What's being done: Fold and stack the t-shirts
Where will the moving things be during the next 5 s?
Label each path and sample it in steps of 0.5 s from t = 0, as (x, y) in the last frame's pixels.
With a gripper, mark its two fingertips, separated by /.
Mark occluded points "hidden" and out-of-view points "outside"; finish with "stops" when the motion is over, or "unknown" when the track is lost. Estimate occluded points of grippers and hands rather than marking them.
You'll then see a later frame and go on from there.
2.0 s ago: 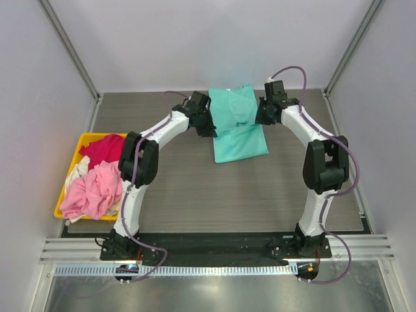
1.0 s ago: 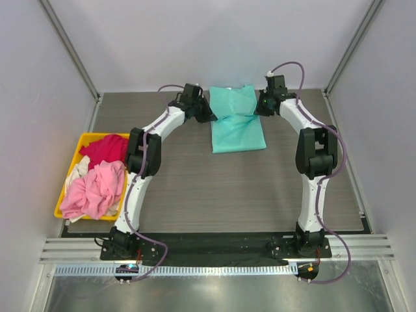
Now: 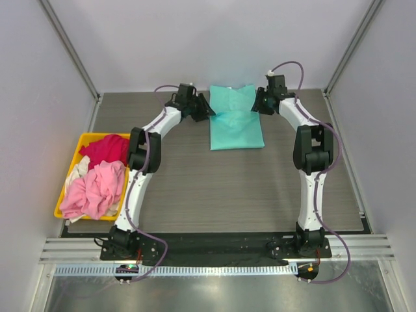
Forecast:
teal t-shirt: (235, 118) (235, 118) (235, 118) (235, 123) (236, 141) (236, 152) stops
robot's left gripper: (209, 117)/(215, 114) (205, 135)/(212, 132) (207, 149)/(214, 146) (213, 149)/(213, 149) (206, 171)/(206, 171) (201, 175)/(204, 174) (215, 160)/(217, 160) (219, 151)/(221, 150) (216, 146)/(218, 145) (204, 156)/(211, 155) (201, 180)/(208, 178)
robot's right gripper: (252, 110)/(259, 112) (257, 128)/(265, 130) (256, 142)/(263, 143) (259, 147)/(259, 147) (260, 171)/(260, 171) (264, 182)/(268, 183) (264, 172)/(267, 172) (263, 164)/(265, 164) (261, 163)/(264, 164) (260, 169)/(266, 170) (261, 170)/(268, 172)

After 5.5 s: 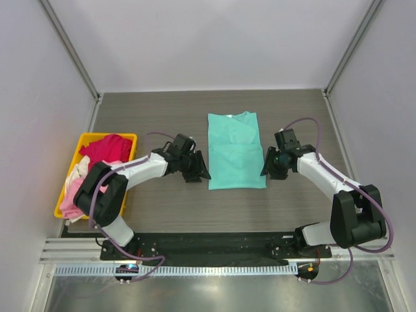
teal t-shirt: (235, 152) (235, 152) (235, 152) (235, 154) (235, 155) (236, 157) (233, 160) (232, 160) (232, 152) (230, 139) (229, 126)
robot's left gripper: (202, 181)/(210, 178) (207, 189)/(214, 186) (209, 188)/(211, 187) (208, 187)/(208, 187) (199, 192)/(205, 189) (206, 189)/(208, 188) (204, 194)/(204, 194) (207, 196)/(207, 196) (204, 164)/(204, 164) (205, 129)/(205, 129) (208, 111)/(208, 111)
robot's right gripper: (262, 174)/(270, 177) (261, 185)/(270, 189) (261, 185)/(268, 188) (264, 187)/(264, 187) (260, 193)/(260, 193) (260, 194)/(260, 194) (262, 195)/(262, 195) (266, 185)/(266, 185) (263, 156)/(263, 156) (252, 120)/(252, 120) (250, 111)/(250, 111)

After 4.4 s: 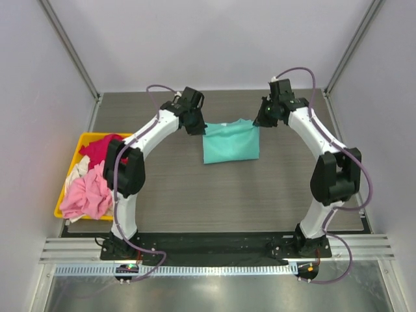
teal t-shirt: (231, 142) (228, 129) (234, 118) (235, 115) (235, 115) (235, 115) (234, 121) (235, 158) (235, 167) stops
robot's left gripper: (205, 133)/(205, 133) (207, 116)/(207, 116) (215, 97)/(216, 97) (210, 97)/(216, 93) (202, 106)/(210, 104) (205, 118)/(212, 117) (209, 124)/(209, 124) (207, 173)/(212, 172) (206, 154)/(215, 153) (202, 153)/(210, 153) (209, 152)/(209, 152)
robot's right gripper: (255, 125)/(255, 125) (249, 113)/(249, 113) (256, 108)/(256, 108) (260, 113)/(263, 116) (256, 109)/(264, 115) (249, 129)/(257, 133) (253, 137)/(253, 137) (258, 169)/(262, 170) (258, 158)/(267, 160) (255, 151)/(263, 151) (255, 152)/(260, 153)

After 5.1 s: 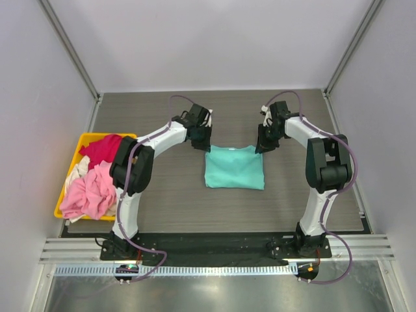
teal t-shirt: (235, 168) (236, 163) (238, 158) (240, 155) (240, 155) (243, 154) (243, 154) (241, 154) (241, 154) (242, 153) (250, 142)
robot's left gripper: (210, 150)/(210, 150) (212, 141)/(212, 141) (216, 137)/(219, 137) (209, 127)/(217, 126) (212, 168)/(219, 168) (203, 166)/(211, 166) (220, 159)/(227, 159) (215, 165)/(222, 164) (209, 150)/(218, 149) (194, 164)/(203, 163) (191, 163)/(201, 162)
robot's right gripper: (256, 152)/(259, 152) (261, 143)/(261, 143) (265, 142)/(265, 142) (263, 136)/(273, 139) (261, 148)/(269, 150) (266, 148)/(269, 148) (267, 142)/(270, 143) (267, 161)/(269, 162) (243, 150)/(245, 151) (240, 162)/(243, 163) (249, 149)/(252, 150)

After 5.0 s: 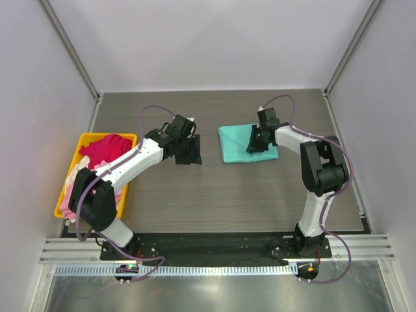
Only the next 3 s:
teal t-shirt: (248, 143) (272, 124) (293, 114) (299, 109) (300, 114) stops
robot's left gripper: (191, 163)/(201, 162) (191, 162)/(201, 162) (193, 158)/(203, 158) (195, 155)/(205, 154) (194, 133)/(206, 133) (178, 150)/(199, 150) (171, 148)/(191, 149)
robot's right gripper: (249, 150)/(251, 151) (273, 131)/(275, 132) (294, 120)/(297, 121) (299, 116)/(302, 117) (289, 108)/(309, 116) (279, 138)/(299, 146) (278, 136)/(298, 143)

